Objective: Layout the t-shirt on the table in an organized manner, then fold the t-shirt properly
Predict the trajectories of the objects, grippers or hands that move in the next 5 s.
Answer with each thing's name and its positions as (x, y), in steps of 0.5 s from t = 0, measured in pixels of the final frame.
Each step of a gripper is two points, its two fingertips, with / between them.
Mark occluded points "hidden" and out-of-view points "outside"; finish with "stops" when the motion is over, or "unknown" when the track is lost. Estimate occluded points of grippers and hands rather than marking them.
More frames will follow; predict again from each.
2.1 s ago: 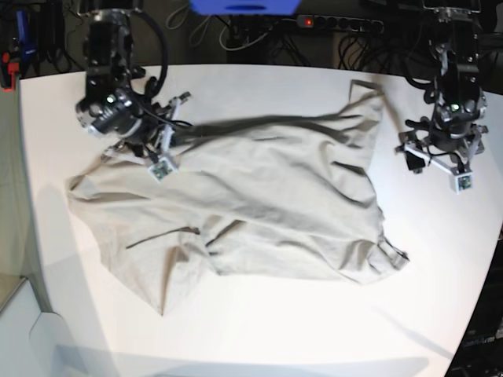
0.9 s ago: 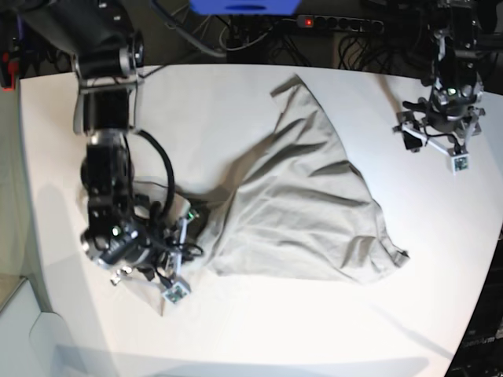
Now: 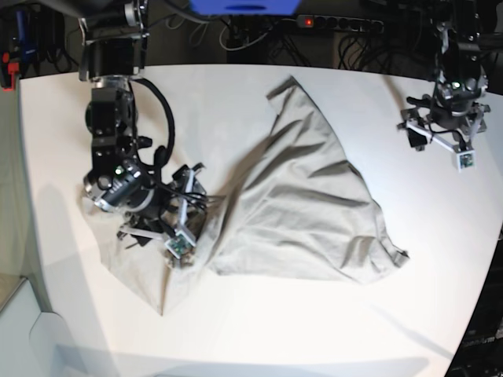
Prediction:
light grey t-shirt: (255, 214) (255, 214) (255, 214) (255, 214) (255, 214) (254, 213) (245, 210) (232, 204) (225, 198) stops
robot's left gripper: (451, 141)/(418, 148) (451, 142)/(418, 148) (451, 148)/(417, 155) (450, 146)/(417, 153) (451, 152)/(418, 159) (452, 153)/(419, 160) (452, 153)/(419, 160) (444, 162)/(409, 163) (429, 160)/(394, 162) (353, 139)/(317, 140) (330, 135)/(297, 137)
robot's right gripper: (202, 209)/(175, 230) (203, 211)/(175, 226) (202, 208)/(174, 223) (204, 219)/(176, 233) (198, 210)/(171, 224) (178, 217)/(177, 217) (140, 189)/(139, 190) (50, 164)/(49, 164) (51, 126)/(50, 126) (68, 121)/(42, 129) (68, 120)/(42, 129)

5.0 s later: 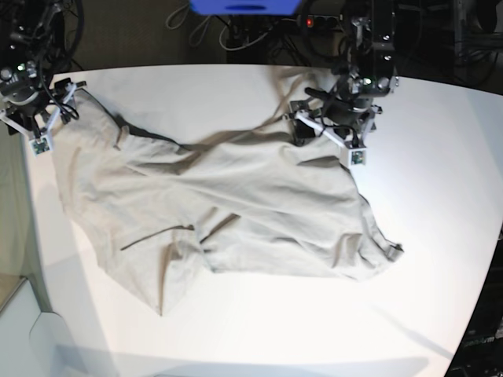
light grey t-shirt: (225, 198) (218, 201) (211, 203) (207, 206) (207, 207) (207, 207) (207, 207) (207, 207) (207, 207) (209, 205) (222, 198)
robot's left gripper: (330, 135)/(297, 137) (329, 149)/(327, 149) (331, 203)/(329, 204) (306, 232)/(304, 233) (319, 244)/(275, 261) (307, 221)/(257, 231) (309, 182)/(280, 184) (300, 189)/(271, 190) (288, 189)/(259, 188) (275, 192)/(274, 192) (313, 172)/(312, 172)
robot's right gripper: (68, 120)/(42, 129) (68, 122)/(41, 131) (68, 123)/(41, 132) (66, 124)/(40, 133) (65, 123)/(39, 132) (66, 123)/(40, 132) (68, 123)/(42, 132) (68, 123)/(42, 132) (68, 124)/(41, 132) (67, 129)/(41, 137) (68, 131)/(41, 140)

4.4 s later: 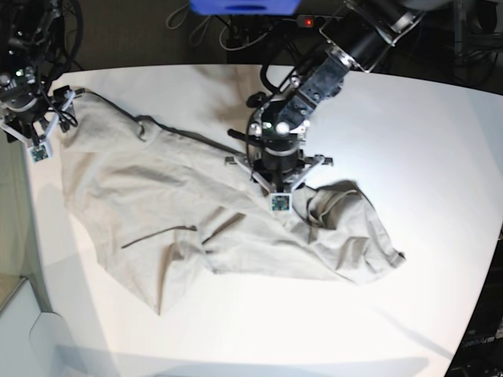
light grey t-shirt: (207, 207) (219, 200) (232, 193) (244, 183) (249, 179) stops
robot's left gripper: (279, 191)/(271, 191) (294, 178)/(293, 178) (393, 115)/(391, 115) (438, 85)/(436, 85) (462, 75)/(450, 76) (491, 105)/(473, 114) (458, 222)/(440, 233) (440, 289)/(422, 298) (412, 250)/(395, 257) (400, 255)/(383, 262) (400, 246)/(384, 252)
robot's right gripper: (67, 128)/(41, 137) (67, 132)/(41, 141) (77, 130)/(51, 140) (84, 130)/(58, 139) (83, 131)/(56, 141) (92, 133)/(66, 144) (103, 139)/(77, 151) (113, 129)/(88, 140) (110, 139)/(85, 150) (110, 139)/(85, 150) (109, 145)/(84, 156)

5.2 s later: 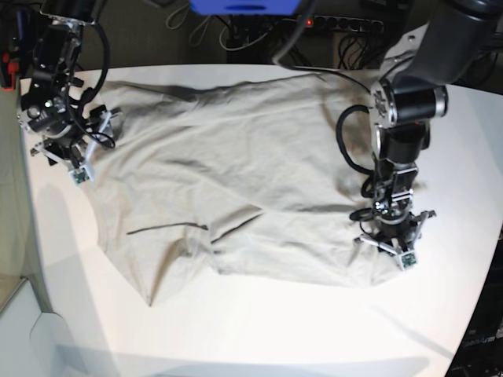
light grey t-shirt: (250, 179) (254, 184) (258, 188) (261, 191) (263, 192) (263, 192) (266, 185) (273, 171) (278, 159) stops
robot's left gripper: (400, 246)/(393, 249) (428, 243)/(428, 244) (405, 322)/(404, 323) (405, 313)/(401, 314) (428, 294)/(405, 299) (401, 204)/(379, 211) (393, 183)/(391, 183) (398, 139)/(397, 140) (438, 144)/(437, 145) (438, 149)/(437, 149) (432, 146)/(431, 147)
robot's right gripper: (109, 146)/(84, 156) (105, 147)/(80, 157) (105, 145)/(80, 156) (116, 149)/(91, 161) (121, 181)/(96, 194) (127, 195)/(103, 205) (131, 180)/(115, 187) (122, 151)/(106, 159) (116, 151)/(99, 161) (147, 191)/(129, 201) (157, 194)/(135, 205)

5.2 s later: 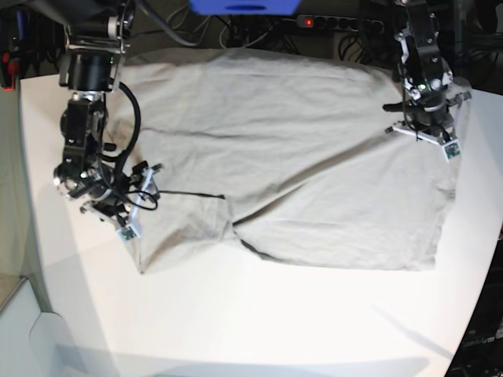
robot's right gripper: (158, 197)/(136, 207) (158, 197)/(137, 208) (160, 197)/(144, 204) (151, 208)/(149, 209) (146, 229)/(144, 230) (153, 220)/(139, 227) (156, 226)/(141, 233) (158, 223)/(144, 229) (155, 223)/(147, 227) (155, 223)/(146, 227) (161, 215)/(141, 223)

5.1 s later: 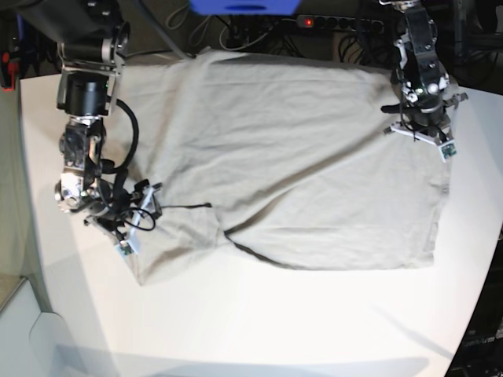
robot's left gripper: (427, 139)/(426, 140) (427, 139)/(426, 140) (427, 139)/(426, 140) (427, 138)/(426, 139) (427, 138)/(426, 138) (427, 138)/(426, 138) (431, 141)/(430, 141) (445, 183)/(444, 184) (448, 168)/(447, 168) (468, 159)/(467, 159) (467, 157)/(467, 157)
robot's right gripper: (160, 215)/(141, 223) (152, 220)/(150, 220) (148, 247)/(147, 248) (160, 309)/(159, 310) (192, 347)/(189, 348) (194, 291)/(176, 298) (185, 238)/(185, 239) (179, 219)/(179, 219) (165, 190)/(164, 191) (180, 222)/(179, 222) (200, 231)/(200, 231)

